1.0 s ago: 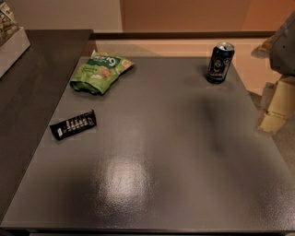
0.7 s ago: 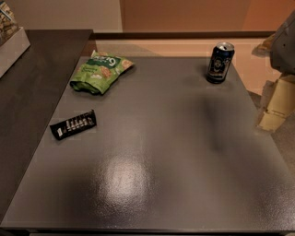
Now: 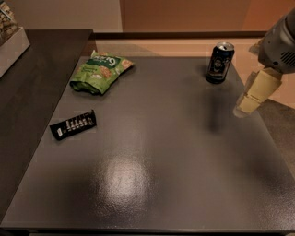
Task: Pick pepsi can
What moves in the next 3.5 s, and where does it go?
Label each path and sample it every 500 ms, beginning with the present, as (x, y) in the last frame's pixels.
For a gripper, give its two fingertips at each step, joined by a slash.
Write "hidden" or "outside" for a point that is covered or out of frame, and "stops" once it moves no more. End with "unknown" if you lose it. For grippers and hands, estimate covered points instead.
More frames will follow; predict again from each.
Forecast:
dark blue pepsi can: (220, 63) (220, 63) (220, 63) (220, 63) (220, 63) (220, 61) (222, 57) (222, 43)
robot gripper: (238, 113)/(250, 50) (230, 99)/(254, 48) (223, 83)/(254, 47) (215, 74)/(239, 47) (208, 65)/(224, 47) (211, 58)/(218, 50) (212, 53)/(219, 46) (213, 39)/(220, 32)

